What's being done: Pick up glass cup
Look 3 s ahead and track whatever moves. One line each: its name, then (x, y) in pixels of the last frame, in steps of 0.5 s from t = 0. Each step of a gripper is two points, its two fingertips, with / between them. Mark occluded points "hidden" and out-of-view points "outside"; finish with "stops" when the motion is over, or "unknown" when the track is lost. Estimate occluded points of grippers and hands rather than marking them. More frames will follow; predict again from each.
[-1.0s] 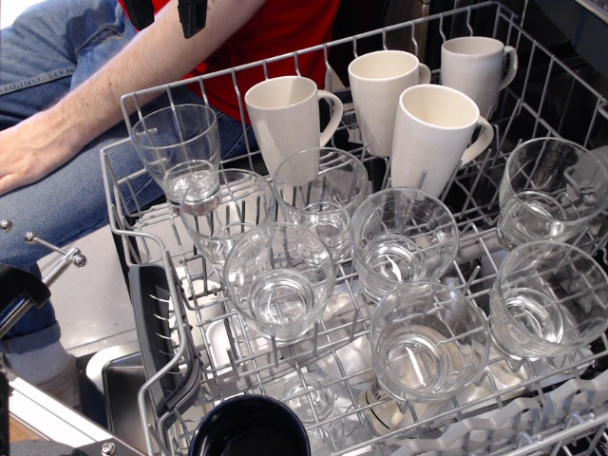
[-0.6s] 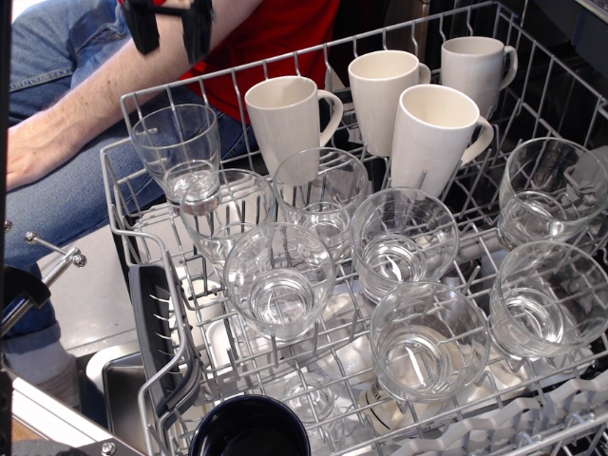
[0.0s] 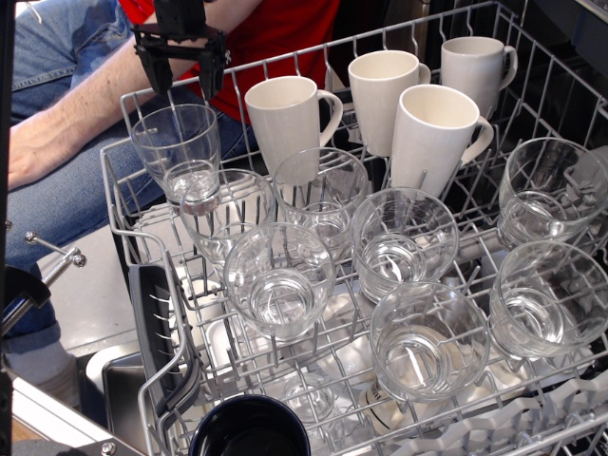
clear glass cup: (181, 158) (181, 158) (181, 158) (180, 158) (180, 160) (189, 145) (198, 120)
black robot gripper: (162, 93)/(208, 99) (177, 124)/(221, 131) (189, 147)/(227, 155) (203, 138)/(215, 141) (204, 138)/(215, 141) (210, 115)/(220, 117) (219, 87)/(230, 91)

